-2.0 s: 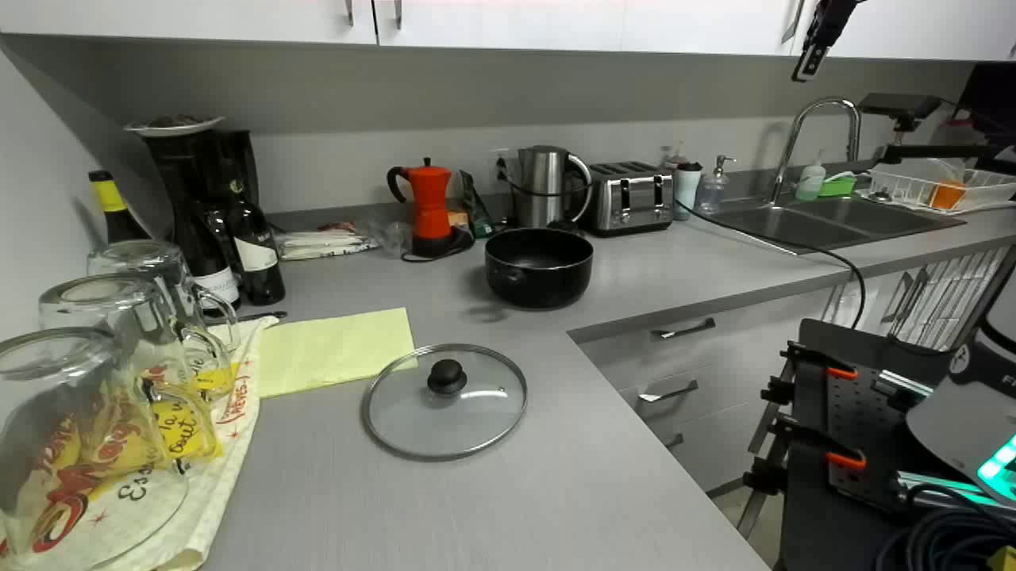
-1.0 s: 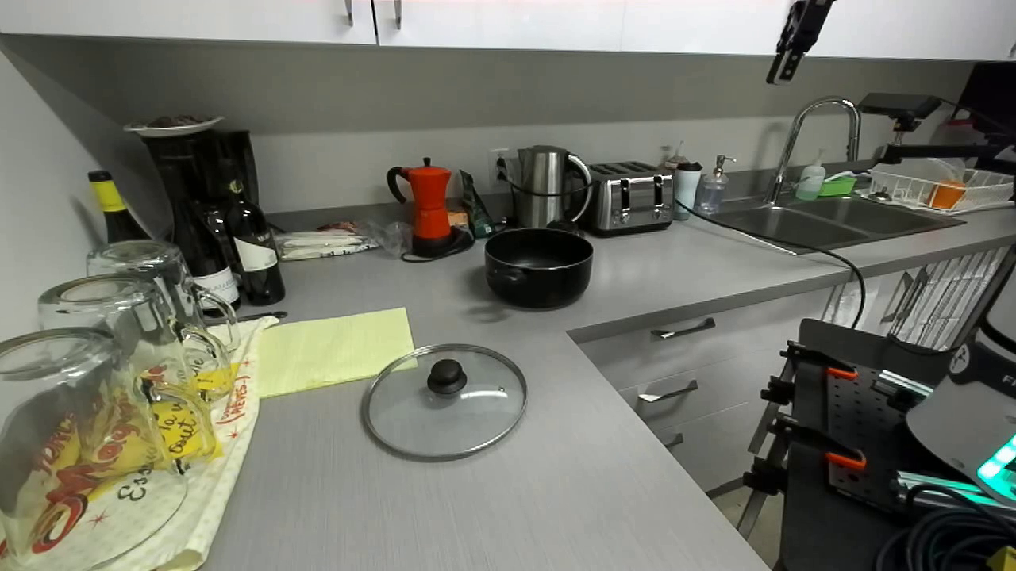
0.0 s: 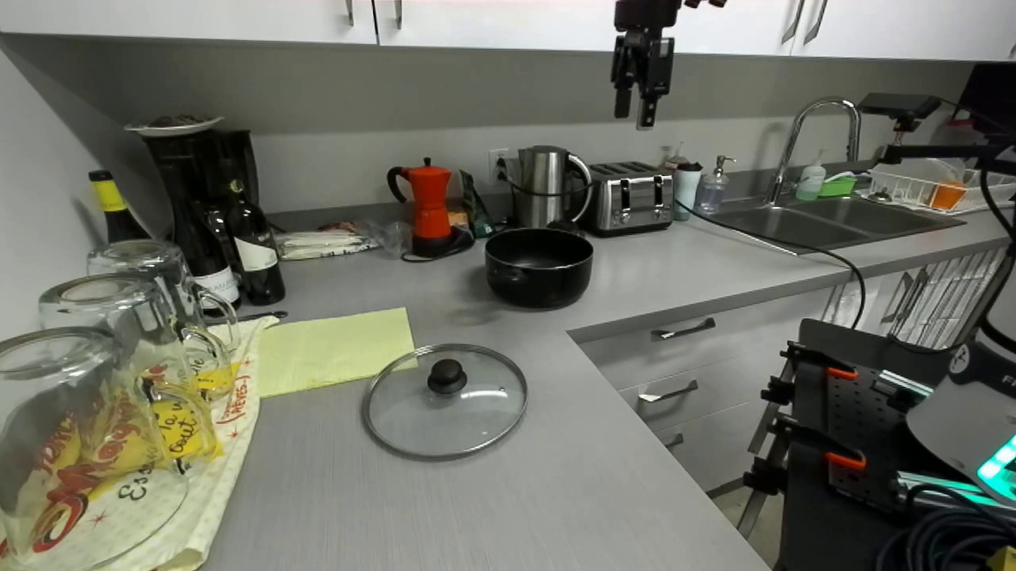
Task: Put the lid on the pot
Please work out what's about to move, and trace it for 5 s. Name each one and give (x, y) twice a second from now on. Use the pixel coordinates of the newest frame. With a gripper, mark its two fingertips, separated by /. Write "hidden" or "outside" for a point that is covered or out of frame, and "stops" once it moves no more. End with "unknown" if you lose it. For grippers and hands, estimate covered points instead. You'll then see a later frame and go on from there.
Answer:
glass lid with black knob: (446, 398) (446, 398) (446, 398) (446, 398) (446, 398) (446, 398) (446, 398) (444, 395) (440, 391) (431, 377) (425, 338)
gripper: (621, 116)/(642, 130) (552, 152)/(578, 170) (507, 200)/(538, 220) (479, 245)/(511, 266) (453, 282)/(486, 305) (436, 319)/(470, 342) (431, 350)/(465, 373) (423, 357)/(457, 380) (430, 362)/(449, 375) (421, 357)/(440, 370) (411, 308)/(434, 321)

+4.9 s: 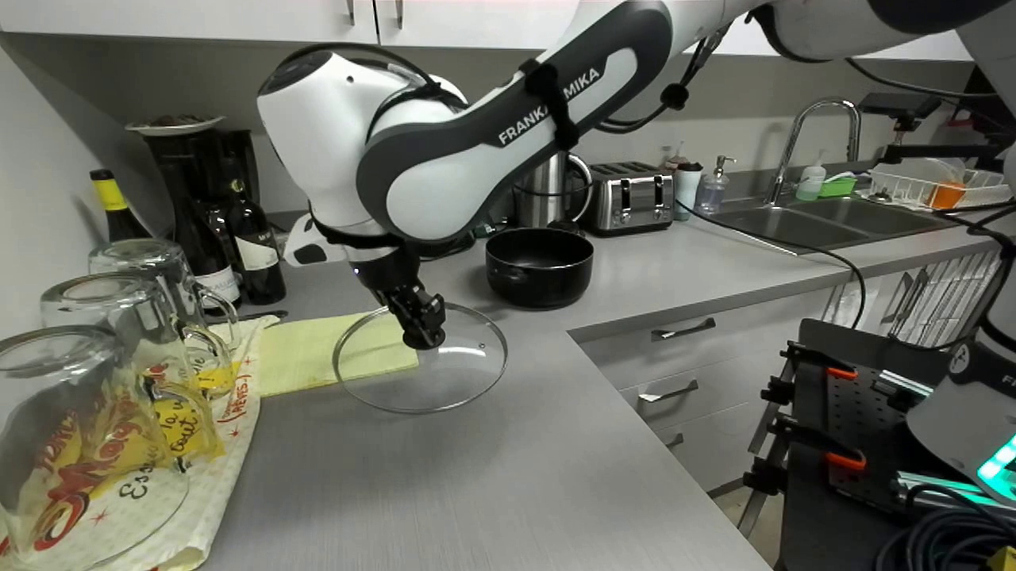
glass lid with black knob: (421, 355) (439, 291) (472, 228) (501, 216) (528, 206) (535, 215) (537, 224) (539, 232) (539, 238) stops
gripper: (410, 324)/(432, 336) (427, 260)/(449, 272) (463, 202)/(480, 212) (500, 188)/(512, 197) (526, 182)/(534, 189) (532, 192)/(537, 200) (535, 205)/(538, 212) (538, 212)/(539, 220) (537, 218)/(538, 226) stops

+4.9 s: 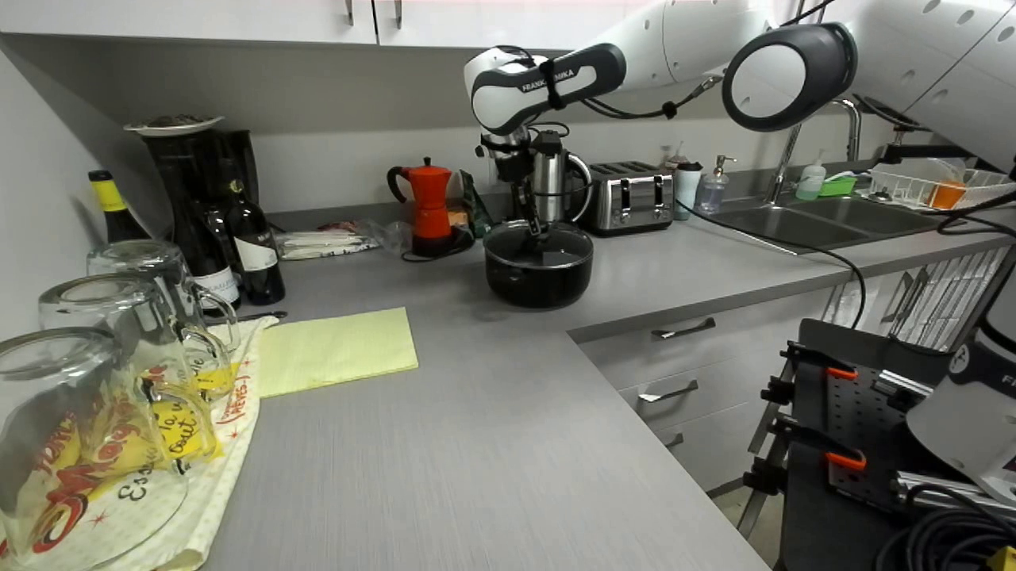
gripper: (538, 224)/(538, 232) (538, 225)/(538, 233) (537, 226)/(537, 234) (536, 227)/(536, 234) (538, 229)/(537, 236) (538, 229)/(537, 236) (536, 223)/(535, 235) (523, 215)/(522, 228) (507, 201)/(510, 215) (502, 194)/(508, 208) (516, 187)/(527, 201)

